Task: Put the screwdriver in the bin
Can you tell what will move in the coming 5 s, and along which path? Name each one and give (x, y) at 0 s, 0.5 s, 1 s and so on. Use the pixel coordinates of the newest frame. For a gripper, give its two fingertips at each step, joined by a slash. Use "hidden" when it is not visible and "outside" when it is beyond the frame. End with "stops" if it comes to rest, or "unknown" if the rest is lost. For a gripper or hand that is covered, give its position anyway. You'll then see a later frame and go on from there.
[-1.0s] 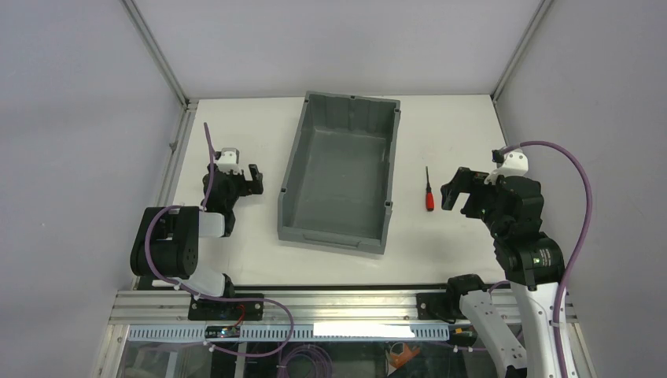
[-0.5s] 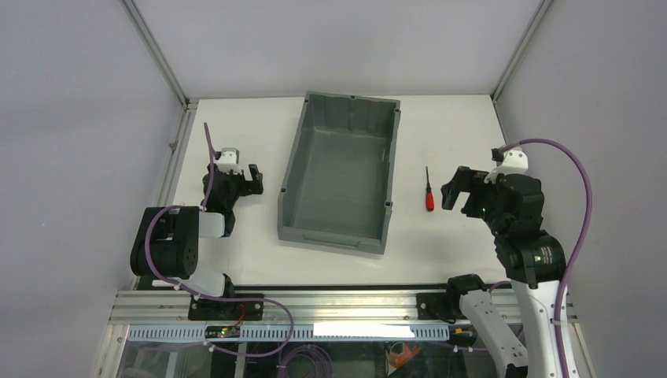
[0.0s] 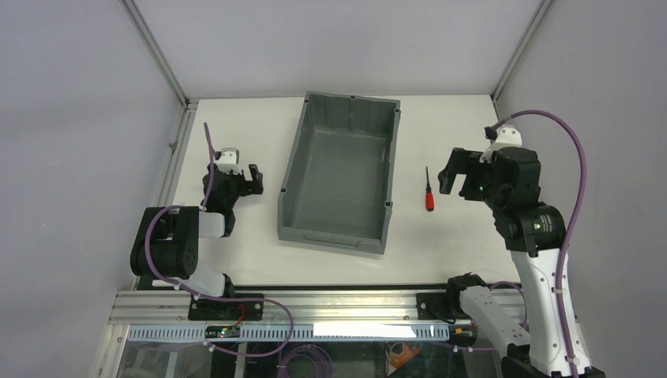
red-handled screwdriver: (428, 189) (428, 189) (428, 189) (428, 189) (428, 189) (428, 189) (430, 189) (430, 184) (427, 167) (419, 145) (401, 128)
right gripper: (443, 192)/(465, 197) (435, 176)/(458, 180) (427, 172)/(450, 174) (424, 183)/(447, 186) (421, 195)/(444, 197) (423, 200)/(439, 201) (426, 200)/(435, 201) (426, 197)/(435, 198) (422, 181)/(431, 183) (413, 159)/(424, 163) (393, 142)/(405, 146)

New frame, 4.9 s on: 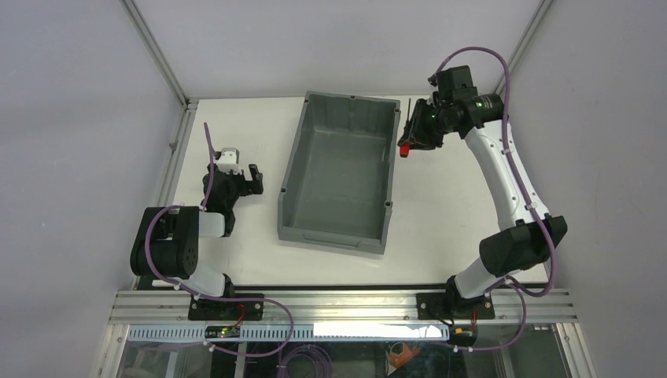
red-handled screwdriver: (406, 128) (374, 126) (358, 141) (352, 154) (349, 163) stops
right gripper: (399, 143)/(411, 147) (367, 142)/(377, 144) (351, 156)/(361, 158) (344, 167)/(355, 169) (341, 175)/(352, 176) (339, 177)/(352, 179) (335, 165)/(354, 167) (345, 136)/(369, 140) (386, 117)/(411, 122) (415, 133)/(439, 139) (429, 158)/(451, 164)

